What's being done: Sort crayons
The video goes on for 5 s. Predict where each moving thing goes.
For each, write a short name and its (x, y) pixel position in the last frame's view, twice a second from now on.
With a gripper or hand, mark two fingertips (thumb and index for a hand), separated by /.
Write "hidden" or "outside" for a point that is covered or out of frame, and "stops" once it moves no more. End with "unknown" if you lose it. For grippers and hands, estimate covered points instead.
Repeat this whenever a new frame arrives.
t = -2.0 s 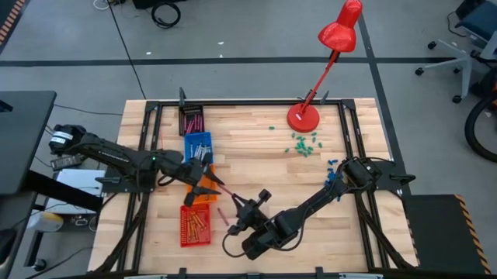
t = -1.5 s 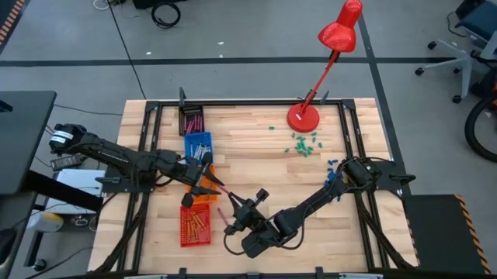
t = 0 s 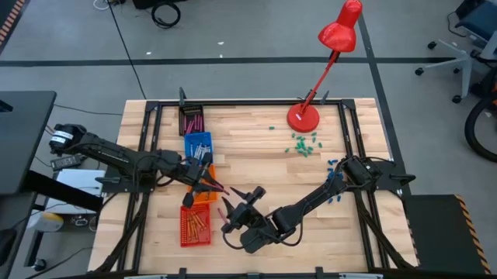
pink crayon: (215, 187) (208, 157) hidden hidden hidden hidden hidden hidden (187, 122) stops
robot's left gripper: (223, 188)/(223, 190) (222, 165)/(222, 167) (202, 127)/(203, 129) (190, 118)/(192, 119) (191, 120)/(192, 120) (191, 124)/(192, 124) (190, 120)/(195, 123) (196, 116)/(201, 120) (211, 149)/(212, 157) (208, 166)/(208, 174) (208, 173)/(208, 181)
robot's right gripper: (223, 196)/(231, 187) (225, 198)/(233, 188) (226, 204)/(231, 194) (226, 206)/(232, 196) (226, 206)/(231, 196) (226, 207)/(232, 197) (226, 208)/(232, 197) (226, 212)/(231, 201) (225, 220)/(229, 210) stops

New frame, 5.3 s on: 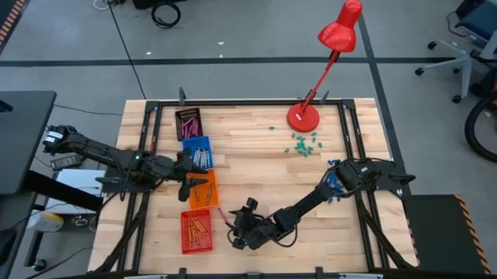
pink crayon: (223, 216) (223, 216) (223, 216) (223, 216) (225, 215) hidden (234, 205) (237, 194) (228, 191) (220, 195) (218, 195)
robot's left gripper: (208, 173)/(208, 181) (208, 172)/(208, 181) (208, 172)/(208, 180) (208, 172)/(208, 180) (209, 173)/(208, 182) (212, 170)/(211, 180) (211, 172)/(210, 181) (213, 172)/(213, 182) (215, 178)/(213, 187) (214, 186)/(210, 195) (219, 191)/(215, 201)
robot's right gripper: (226, 223)/(229, 212) (220, 224)/(225, 214) (220, 224)/(225, 215) (224, 221)/(228, 213) (230, 219)/(232, 216) (236, 213)/(237, 212) (237, 208)/(238, 206) (239, 196)/(240, 195) (232, 190)/(234, 189) (222, 197)/(223, 195) (221, 198)/(222, 196)

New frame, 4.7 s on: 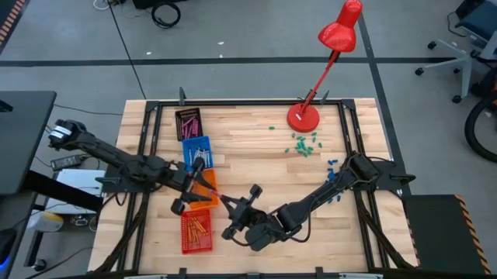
pink crayon: (218, 195) (217, 195) (217, 195) (217, 196) (216, 186) (213, 173) (203, 152) hidden hidden hidden hidden
robot's left gripper: (216, 190)/(212, 200) (221, 192)/(217, 201) (220, 194)/(218, 199) (220, 196)/(219, 198) (222, 190)/(221, 193) (218, 171)/(218, 173) (208, 145)/(209, 147) (197, 127)/(199, 128) (185, 123)/(186, 123) (185, 127)/(187, 128) (184, 127)/(188, 129)
robot's right gripper: (221, 198)/(222, 196) (220, 198)/(221, 197) (219, 199)/(220, 197) (219, 200)/(221, 196) (222, 201)/(227, 192) (231, 190)/(236, 182) (243, 188)/(248, 181) (242, 181)/(247, 174) (238, 174)/(240, 167) (234, 174)/(236, 166) (234, 176)/(235, 168)

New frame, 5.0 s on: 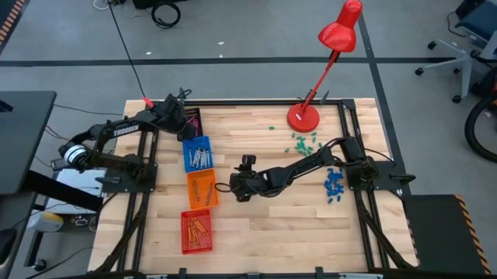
robot's left gripper: (185, 127)/(188, 129) (188, 119)/(194, 123) (193, 125)/(198, 130) (195, 131)/(199, 137) (196, 139)/(199, 146) (199, 145)/(201, 152) (196, 138)/(200, 144) (198, 145)/(200, 152) (197, 152)/(199, 160) (197, 159)/(197, 168) (197, 159)/(197, 168)
robot's right gripper: (234, 176)/(235, 168) (239, 169)/(241, 162) (254, 154)/(257, 148) (277, 146)/(280, 141) (294, 141)/(298, 137) (299, 148)/(301, 143) (307, 141)/(310, 136) (312, 138)/(314, 133) (314, 139)/(316, 135) (314, 138)/(317, 134) (319, 131)/(322, 128)

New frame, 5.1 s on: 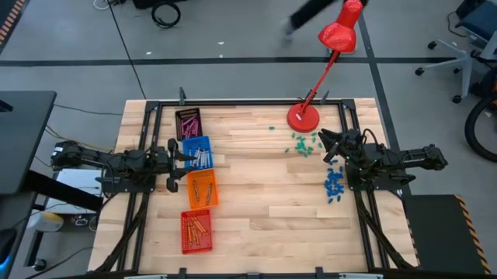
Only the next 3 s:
human hand: outside outside outside outside (0, 258)/(4, 249) (0, 246)/(6, 237) (0, 240)/(10, 234)

